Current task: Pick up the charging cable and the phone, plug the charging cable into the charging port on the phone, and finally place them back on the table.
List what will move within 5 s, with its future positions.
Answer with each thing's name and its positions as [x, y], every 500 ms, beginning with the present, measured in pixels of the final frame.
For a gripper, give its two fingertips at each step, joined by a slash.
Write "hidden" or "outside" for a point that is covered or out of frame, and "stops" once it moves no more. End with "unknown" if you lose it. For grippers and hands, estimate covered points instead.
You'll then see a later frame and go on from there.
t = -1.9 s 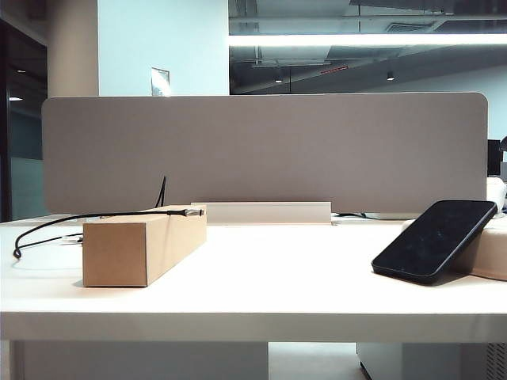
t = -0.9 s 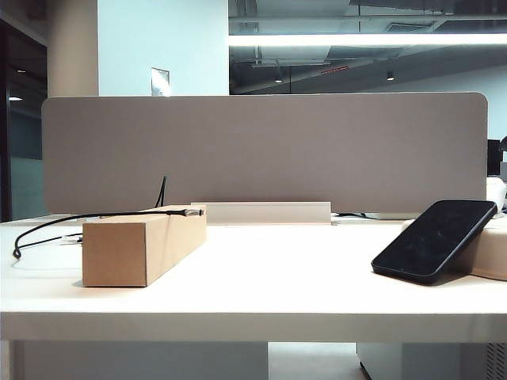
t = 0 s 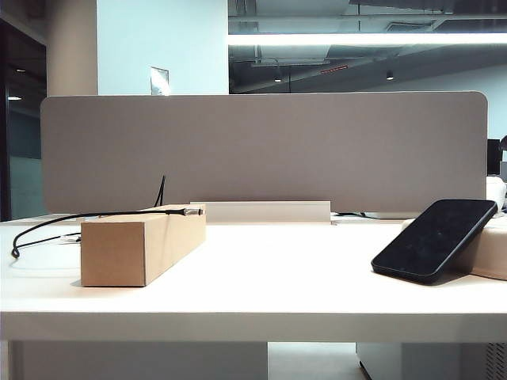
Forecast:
black smartphone: [435, 241] [435, 241] [435, 241] [435, 241] [435, 241] [435, 241] [431, 239] [419, 231] [403, 155] [412, 109] [419, 109]
robot's left gripper: outside outside [48, 54]/[60, 50] [113, 89]/[128, 86] [134, 112]/[152, 110] [133, 115]/[150, 114] [130, 122]/[147, 120] [130, 122]/[147, 120] [146, 124]/[157, 127] [165, 155]/[169, 165] [187, 181]/[183, 192]
robot's right gripper: outside outside [480, 148]/outside [446, 201]/[503, 242] [428, 230]/[480, 273] [412, 233]/[457, 274] [416, 244]/[440, 266] [411, 243]/[413, 246] [391, 169]/[392, 172] [398, 119]/[400, 122] [405, 122]/[407, 125]

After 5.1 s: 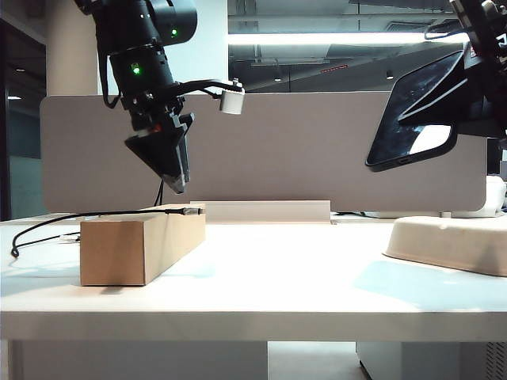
black smartphone: [420, 110] [421, 112] [421, 113] [422, 113] [422, 114] [421, 111] [415, 92] [404, 32] [394, 7] hidden hidden
black charging cable: [99, 215] [99, 215] [99, 215] [99, 215] [98, 215] [102, 213] [125, 200] [149, 164] [161, 142] [167, 135] [175, 137]
robot's left gripper: [186, 181]/[181, 192] [184, 194]/[176, 205] [186, 213]/[180, 221] [190, 215]/[184, 224] [196, 225]/[193, 230] [194, 227]/[193, 228] [221, 188]/[221, 189] [310, 86]/[312, 85] [348, 34]/[349, 30] outside outside
robot's right gripper: [405, 122]/[407, 125] [405, 124]/[407, 127] [406, 126]/[408, 128] [406, 126]/[408, 128] [406, 126]/[408, 128] [406, 127]/[408, 130] [404, 114]/[405, 117] [396, 41]/[397, 43] outside outside outside

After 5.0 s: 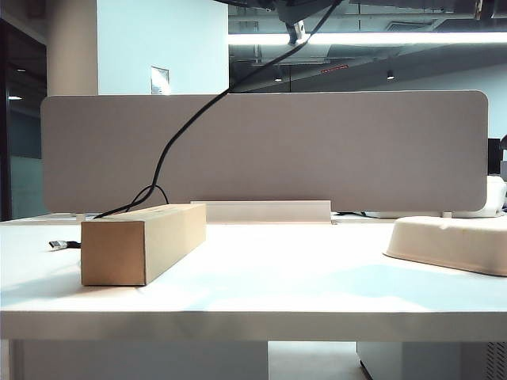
black smartphone: hidden hidden hidden hidden [394, 4] [413, 95] [433, 190] [444, 231] [453, 237] stops
black charging cable: [175, 137] [179, 138] [178, 137] [177, 138] [179, 139] [191, 175] [204, 206] [210, 211] stops
robot's left gripper: outside outside outside outside [375, 17]/outside [265, 78]/[273, 58] [222, 48]/[222, 46] [219, 49]/[220, 47] [219, 49]/[220, 47] [212, 58]/[212, 56] [173, 29]/[174, 27]
robot's right gripper: outside outside outside outside outside [427, 95]/[429, 98] [429, 219]/[432, 221] [443, 234]/[450, 240] [442, 240]/[473, 265] [444, 242]/[494, 278] [461, 186]/outside

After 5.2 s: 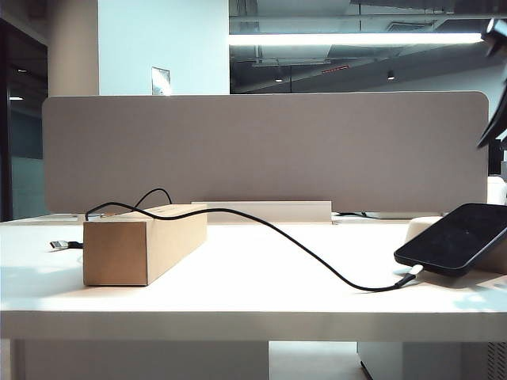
robot's left gripper: outside [119, 18]/[120, 17] [39, 53]/[41, 52] outside [12, 165]/[14, 164] [9, 198]/[11, 198] [10, 198]/[12, 198] [7, 191]/[8, 191] outside outside outside
robot's right gripper: [482, 149]/outside outside outside outside outside outside outside outside stops

